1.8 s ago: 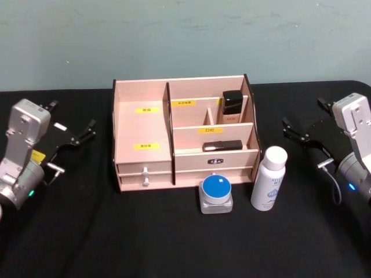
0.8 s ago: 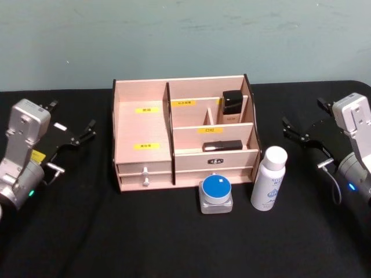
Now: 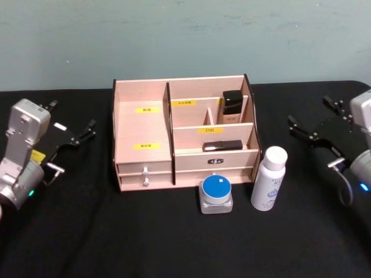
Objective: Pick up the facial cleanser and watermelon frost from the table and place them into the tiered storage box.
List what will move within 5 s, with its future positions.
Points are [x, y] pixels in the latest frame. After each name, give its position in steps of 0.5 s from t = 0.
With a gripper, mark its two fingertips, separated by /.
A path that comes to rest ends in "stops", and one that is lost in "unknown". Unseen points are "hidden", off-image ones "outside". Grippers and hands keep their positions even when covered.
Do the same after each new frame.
white bottle: [269, 179] [269, 179] [269, 179] [269, 179] [269, 179] [269, 179] [269, 179] [269, 179] [265, 163] [260, 143] [241, 118]
robot's right gripper: [292, 119]/[326, 100] [307, 117]/[345, 93] [292, 163]/[326, 137] [280, 187]/[310, 163] [269, 189]/[297, 166] [255, 178]/[282, 156] [250, 177]/[277, 154] [255, 173]/[273, 157] [257, 171]/[273, 158] [256, 152]/[273, 136] [227, 111]/[244, 95]

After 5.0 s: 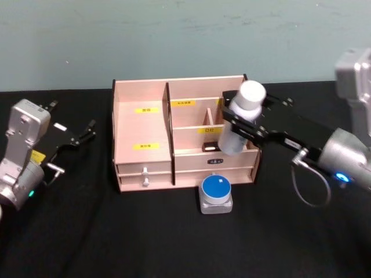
white bottle: [241, 118] [213, 101] [205, 95] [202, 93] [201, 92] [201, 91] [200, 91] [199, 95] [197, 99] [195, 102] [194, 105]
robot's right gripper: [227, 111]/[244, 95] [198, 92]/[215, 77] [190, 85]/[207, 72] [187, 85]/[203, 71] [187, 84]/[203, 71] [186, 83]/[202, 70] [186, 80]/[202, 67] [184, 81]/[201, 68] [182, 86]/[198, 73] [183, 97]/[199, 85] [183, 104]/[198, 92]

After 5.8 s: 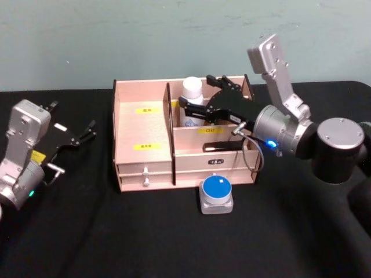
clear jar with blue lid: [216, 195] [216, 195] [216, 195] [216, 195] [216, 195] [216, 195] [216, 195] [215, 195] [214, 196] [212, 191] [202, 178]
robot's right gripper: [183, 101]/[209, 80] [204, 124]/[232, 98] [218, 189]/[250, 165] [219, 212]/[251, 191] [213, 208]/[245, 188] [205, 200]/[237, 180] [202, 199]/[233, 179] [202, 199]/[233, 179] [206, 195]/[228, 181] [206, 195]/[228, 181] [198, 180]/[220, 163]

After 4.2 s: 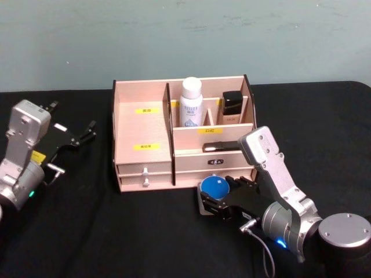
clear jar with blue lid: [214, 196] [210, 187] [189, 168] [159, 146] [148, 130] [148, 125] stops
robot's right gripper: [206, 195]/[228, 181] [205, 191]/[227, 176] [186, 169]/[208, 151] [146, 146]/[169, 127] [140, 129]/[163, 113] [140, 123]/[162, 108] [140, 124]/[162, 109] [136, 127]/[166, 107] [147, 101]/[181, 78] [223, 61]/[265, 39] [287, 73]/[330, 58]

